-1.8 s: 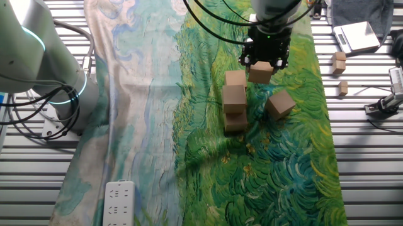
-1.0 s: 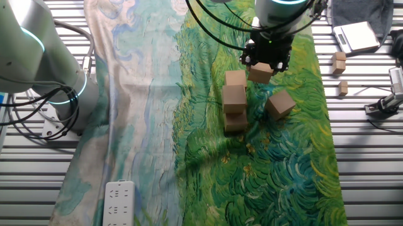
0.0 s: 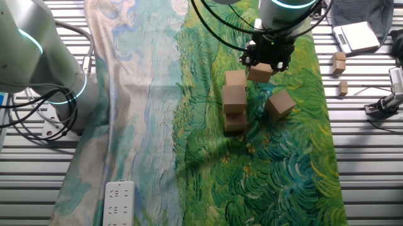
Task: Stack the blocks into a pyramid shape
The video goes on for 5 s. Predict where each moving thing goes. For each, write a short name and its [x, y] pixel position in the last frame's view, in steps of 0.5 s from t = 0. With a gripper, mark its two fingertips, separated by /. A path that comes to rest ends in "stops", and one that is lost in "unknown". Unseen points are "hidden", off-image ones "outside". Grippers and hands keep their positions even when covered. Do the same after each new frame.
tan wooden cube: [260, 72] [253, 67] [248, 67] [240, 70] [236, 73] [235, 75] stops
gripper: [251, 69]/[271, 73] [242, 63]/[262, 66] [238, 65]/[258, 68] [227, 68]/[247, 70] [225, 72]/[245, 73] [224, 77]/[244, 77] [224, 80]/[244, 80] stops

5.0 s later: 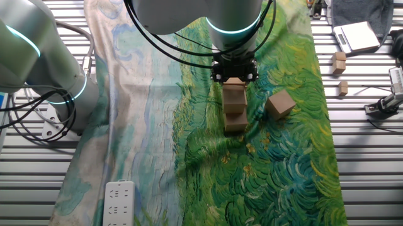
gripper: [225, 83]/[245, 83] [225, 83]/[245, 83] [225, 83]/[245, 83] [223, 83]/[247, 83] [221, 80]/[249, 79] [218, 71]/[249, 71] [218, 71]/[249, 72] [218, 71]/[249, 72] [218, 71]/[249, 72] [218, 67]/[247, 68] [209, 45]/[234, 50]

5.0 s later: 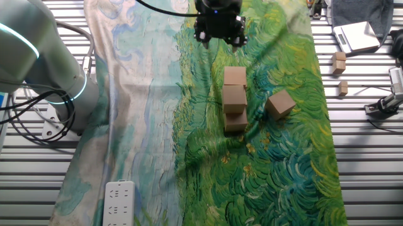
gripper: [209, 45]/[234, 50] [221, 46]/[229, 49] [237, 49]/[237, 49] stops

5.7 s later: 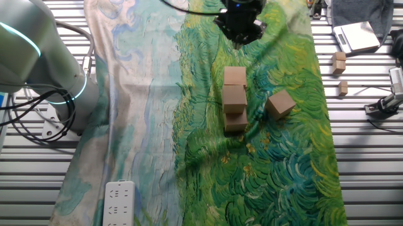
gripper: [238, 46]/[238, 46] [273, 53]/[273, 53] [297, 73]/[297, 73] [294, 85]/[294, 85] [289, 88]/[294, 88] [280, 93]/[299, 89] [276, 97]/[300, 86] [271, 99]/[294, 86] stops

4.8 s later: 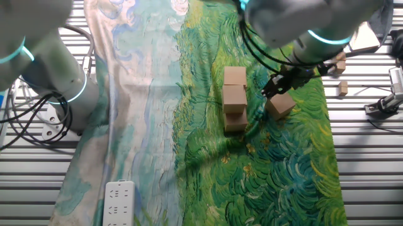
gripper: [269, 97]/[293, 88] [271, 99]/[293, 87] [270, 98]/[293, 87] [270, 98]/[293, 87] [270, 98]/[293, 88] [270, 96]/[293, 88] [270, 96]/[294, 90] [270, 99]/[294, 91] [271, 104]/[294, 96] stops

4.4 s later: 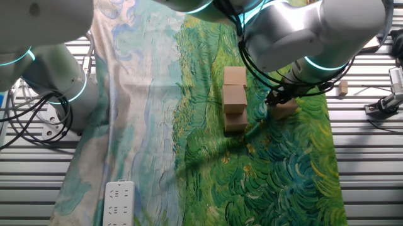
tan wooden cube: [283, 105] [283, 105] [283, 105] [283, 105] [285, 101] [286, 96] [284, 87] [275, 73] [268, 70] [257, 72] [247, 78]
gripper: [271, 104]/[294, 96] [271, 104]/[294, 96] [271, 104]/[294, 96] [271, 104]/[294, 96] [276, 97]/[293, 91] [277, 91]/[295, 89] [275, 80]/[294, 81] [267, 65]/[287, 68] [259, 63]/[280, 66] [247, 63]/[267, 67] [236, 71]/[256, 74]

